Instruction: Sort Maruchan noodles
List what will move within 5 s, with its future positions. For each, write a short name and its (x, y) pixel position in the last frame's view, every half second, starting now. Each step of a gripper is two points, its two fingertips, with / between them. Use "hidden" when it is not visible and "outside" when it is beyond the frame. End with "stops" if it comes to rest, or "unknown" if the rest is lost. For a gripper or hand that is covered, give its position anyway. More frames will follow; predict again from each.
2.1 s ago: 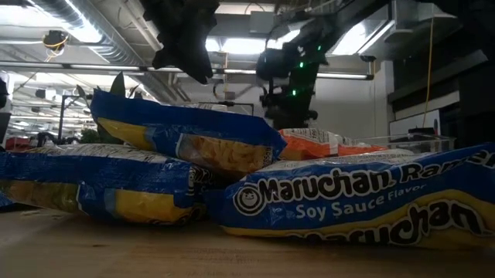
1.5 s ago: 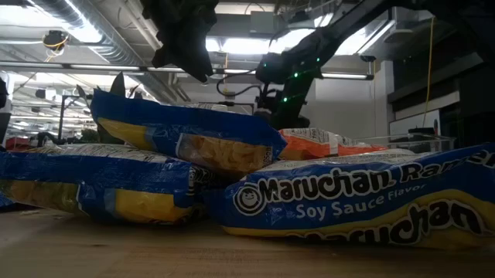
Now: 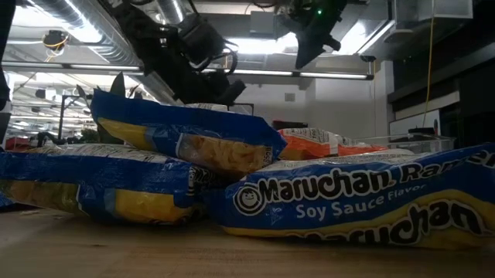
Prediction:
robot's left gripper: (235, 141)/(235, 141) (240, 123)/(240, 123) (243, 99)/(243, 99) (239, 105)/(240, 105) (232, 113)/(232, 112) (229, 131)/(229, 131) (219, 145)/(219, 145) (231, 130)/(231, 130) (237, 134)/(237, 134) (230, 146)/(230, 146) (237, 81)/(237, 81)
robot's right gripper: (300, 68)/(300, 68) (301, 123)/(307, 124) (299, 143)/(306, 142) (304, 146)/(308, 146) (277, 119)/(279, 119) (268, 125)/(270, 125) (273, 126)/(275, 125) (285, 131)/(288, 131) (300, 149)/(304, 148) (300, 137)/(303, 136) (307, 70)/(306, 76)

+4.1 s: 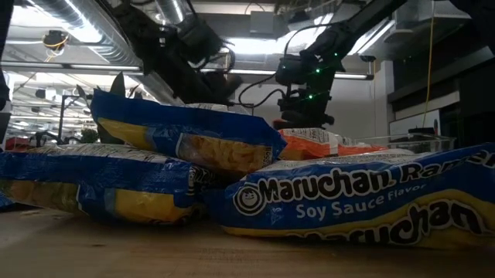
orange ramen packet: (328, 150) (328, 150) (328, 150) (328, 150) (327, 150) (319, 138) (305, 117) (301, 62) (303, 2) hidden (289, 0)
robot's left gripper: (235, 141)/(235, 141) (230, 138)/(230, 138) (238, 54)/(238, 54) outside outside outside outside outside outside outside outside
robot's right gripper: (301, 151)/(305, 150) (298, 124)/(302, 124) (318, 61)/(315, 68) (330, 23)/(317, 41) (291, 130)/(286, 118) (285, 165)/(292, 146) (292, 132)/(292, 131) outside outside outside outside

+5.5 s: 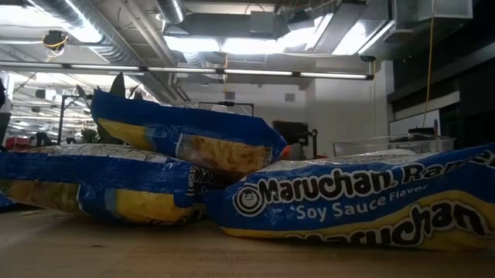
orange ramen packet: hidden hidden hidden hidden hidden (252, 51) (243, 107) (246, 124) (252, 121) (248, 125) (247, 136)
robot's left gripper: outside outside outside outside outside (242, 55)/(246, 43) (235, 125)/(240, 115) (239, 135)/(245, 125) (248, 122)/(253, 108) (241, 123)/(247, 109) (236, 108)/(242, 95)
robot's right gripper: outside outside outside outside outside outside outside outside outside outside outside/(307, 7)

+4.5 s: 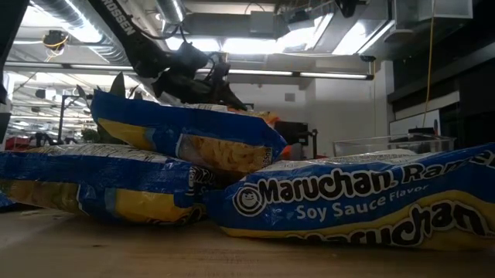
orange ramen packet: (248, 125) (247, 136) (247, 136) hidden hidden hidden hidden hidden hidden hidden hidden
blue soy sauce ramen packet: (102, 183) (102, 183) (102, 183) (102, 183) (102, 183) (102, 183) (102, 183) (101, 183) (97, 184) (93, 184) (91, 185)
robot's left gripper: (241, 123)/(247, 109) (236, 108)/(242, 95) (231, 65)/(235, 51) (229, 66)/(234, 51) (223, 74)/(226, 58) (216, 93)/(220, 75) (203, 92)/(206, 70) (177, 138)/(184, 117) (165, 162)/(173, 144) (171, 150)/(179, 128) (186, 108)/(194, 83)
robot's right gripper: outside outside/(307, 7) (252, 70)/(259, 76) (247, 136)/(255, 139) (257, 81)/(263, 87) (294, 78)/(301, 95) (283, 116)/(302, 145) (249, 154)/(274, 182) (216, 157)/(240, 190) (207, 163)/(209, 166) (241, 128)/(242, 129)

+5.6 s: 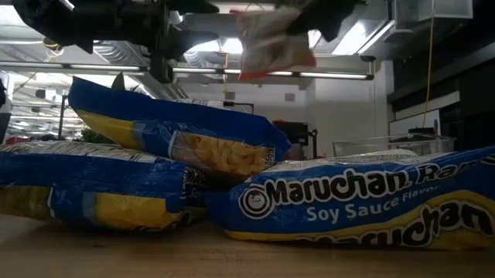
orange ramen packet: (273, 42) (277, 30) (281, 18) (282, 14) (282, 13) (279, 7) (269, 2) (264, 2) (261, 8) (259, 13) (248, 40)
robot's left gripper: (220, 36)/(221, 13) (221, 43)/(222, 22) (222, 38)/(223, 19) (247, 42)/(249, 19) (251, 25)/(243, 9) (253, 24)/(247, 9) (253, 21)/(246, 7) (257, 8)/outside (258, 6)/outside (257, 6)/outside (256, 11)/(251, 1)
robot's right gripper: (292, 28)/(292, 28) (304, 10)/(304, 10) outside outside outside outside outside outside outside outside (274, 15)/outside

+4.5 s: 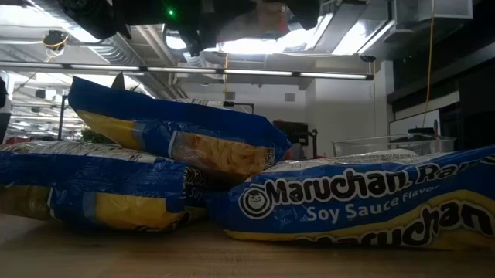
orange ramen packet: (259, 13) (248, 40) (237, 67) (251, 95) (260, 114) (264, 120) (265, 124) (271, 126) (270, 128) (272, 142) (274, 149)
robot's left gripper: (257, 6)/outside (256, 11)/(251, 1) (244, 79)/(247, 63) (248, 96)/(255, 82) (270, 119)/(278, 103) (262, 129)/(272, 111) (258, 129)/(271, 106) (259, 121)/(269, 95) (248, 117)/(257, 93) (243, 96)/(249, 71) (240, 58)/(242, 31)
robot's right gripper: outside (274, 15)/outside outside outside outside outside outside outside (285, 50)/(306, 53) (262, 126)/(281, 123) (255, 104)/(273, 102)

